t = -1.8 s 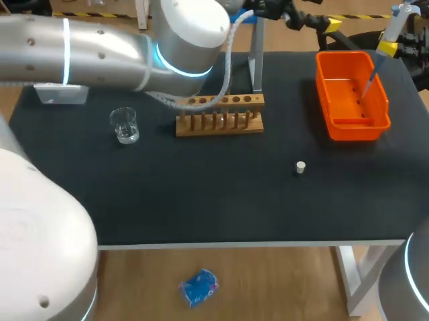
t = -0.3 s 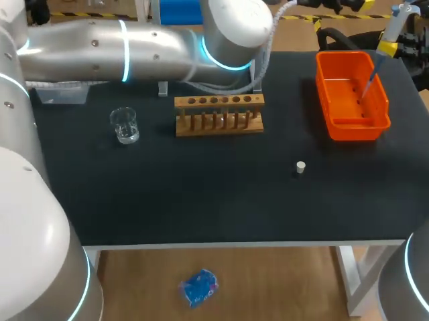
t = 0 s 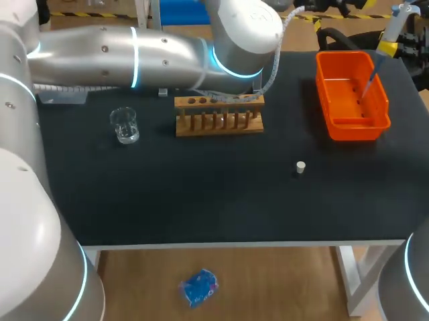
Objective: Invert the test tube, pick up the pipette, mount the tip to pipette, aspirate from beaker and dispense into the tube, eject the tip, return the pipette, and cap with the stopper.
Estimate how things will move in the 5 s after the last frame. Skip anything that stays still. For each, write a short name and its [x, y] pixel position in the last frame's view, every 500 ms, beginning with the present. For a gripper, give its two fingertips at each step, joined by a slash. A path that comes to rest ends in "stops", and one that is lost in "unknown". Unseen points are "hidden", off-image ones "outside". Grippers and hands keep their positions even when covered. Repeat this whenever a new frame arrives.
robot's left gripper: outside outside outside outside [403, 1]/[403, 1] outside [402, 1]/[402, 1] [403, 6]/[403, 6] [401, 7]/[401, 7] [399, 9]/[399, 9] outside

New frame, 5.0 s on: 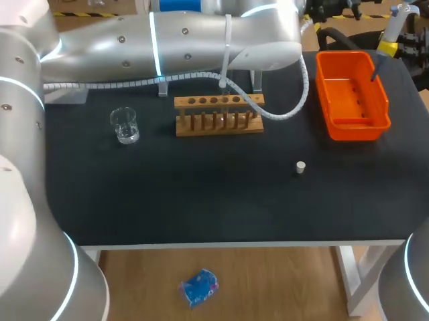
white and blue pipette: [392, 36] [392, 36] [391, 37] [389, 38] [355, 43] [315, 66] [297, 74] [279, 82] [261, 90] [248, 86] [235, 82]
robot's left gripper: outside outside outside/[357, 15] outside/[351, 16] [292, 16]/[308, 40] [250, 35]/[266, 61] [234, 41]/[250, 67] [229, 48]/[239, 76] [224, 53]/[235, 80] [230, 58]/[240, 84] [234, 61]/[244, 87]
robot's right gripper: [378, 42]/[378, 36] [378, 42]/[378, 36] [378, 42]/[378, 36] [374, 45]/[374, 38] [340, 53]/[338, 46] [302, 78]/[299, 71] [294, 85]/[291, 78] [275, 101]/[272, 93] [250, 107]/[246, 99] [234, 102]/[231, 94] [223, 99]/[220, 91]

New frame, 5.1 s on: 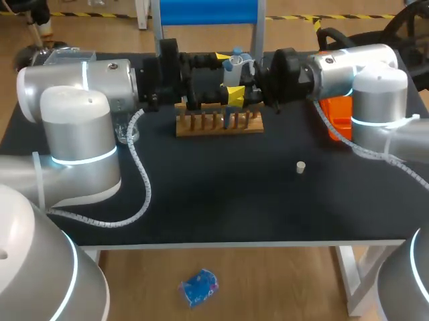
white and blue pipette: [232, 82] [230, 80] [231, 81] [231, 80] [230, 78] [229, 79] [229, 80] [230, 80] [230, 79] [219, 71] [195, 50]
robot's left gripper: [235, 61]/[244, 87] [235, 65]/[243, 84] [236, 68]/[241, 81] [237, 67]/[241, 80] [235, 68]/[240, 81] [234, 70]/[239, 82] [233, 70]/[238, 82] [234, 72]/[237, 79] [234, 72]/[237, 79] [223, 62]/[227, 68] [197, 36]/[203, 41]
robot's right gripper: [221, 99]/[218, 91] [219, 98]/[215, 90] [220, 99]/[216, 91] [220, 98]/[216, 89] [218, 97]/[214, 89] [218, 98]/[215, 90] [218, 99]/[215, 91] [219, 100]/[215, 92] [219, 100]/[215, 92] [234, 104]/[223, 79] [253, 83]/[250, 58]

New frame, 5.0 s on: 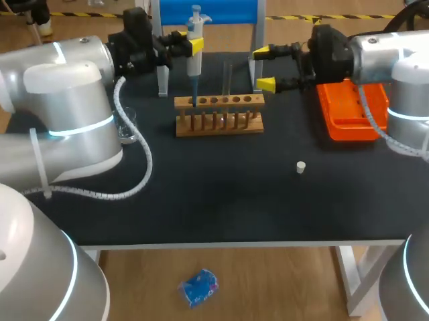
white and blue pipette: [195, 50] [192, 37] [185, 35] [174, 27] [167, 21] [167, 19] [170, 20] [174, 21] [177, 22] hidden hidden
robot's left gripper: [197, 36]/[203, 41] [191, 22]/[198, 25] [183, 21]/[190, 23] [171, 13]/[178, 15] [162, 7]/[169, 8] [164, 5]/[172, 6] [165, 6]/[173, 6] [166, 7]/[174, 7] [167, 9]/[176, 9] [168, 12]/[177, 12] [169, 13]/[178, 13]
robot's right gripper: [253, 83]/[250, 58] [257, 65]/[261, 41] [257, 62]/[265, 39] [241, 54]/[256, 34] [225, 44]/[241, 26] [216, 37]/[231, 20] [215, 37]/[231, 20] [209, 34]/[225, 18] stops

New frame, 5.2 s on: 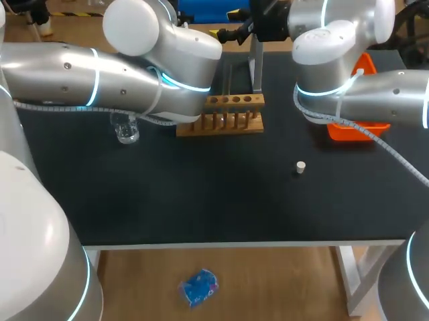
robot's left gripper: [169, 13]/[177, 14] [167, 9]/[176, 9] [166, 3]/[175, 3] [165, 3]/[174, 4] [165, 3]/[173, 4] [165, 5]/[173, 6] [165, 7]/[174, 8] [165, 12]/[174, 13] [167, 15]/[175, 16] [160, 15]/[179, 17] [155, 20]/[186, 22]

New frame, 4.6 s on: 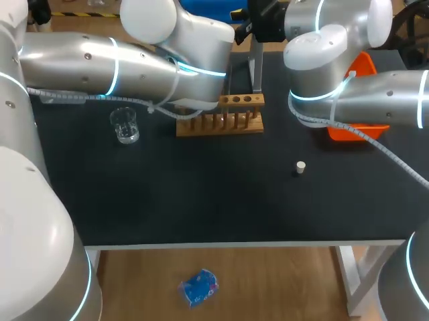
robot's left gripper: [158, 15]/[182, 17] [155, 21]/[187, 22] [159, 26]/[193, 27] [170, 36]/[204, 45] [184, 45]/[212, 64] [188, 45]/[209, 67] [195, 46]/[210, 69] [198, 47]/[209, 67] [193, 43]/[204, 62] [200, 49]/[211, 69] [207, 49]/[216, 68]
robot's right gripper: [210, 33]/[228, 17] [210, 33]/[228, 17] [209, 33]/[227, 17] [217, 37]/[231, 19] [242, 61]/[250, 40] [263, 64]/[271, 42] [276, 93]/[283, 72] [285, 100]/[292, 79] [290, 101]/[298, 81] [304, 125]/[313, 104] [320, 148]/[328, 125]

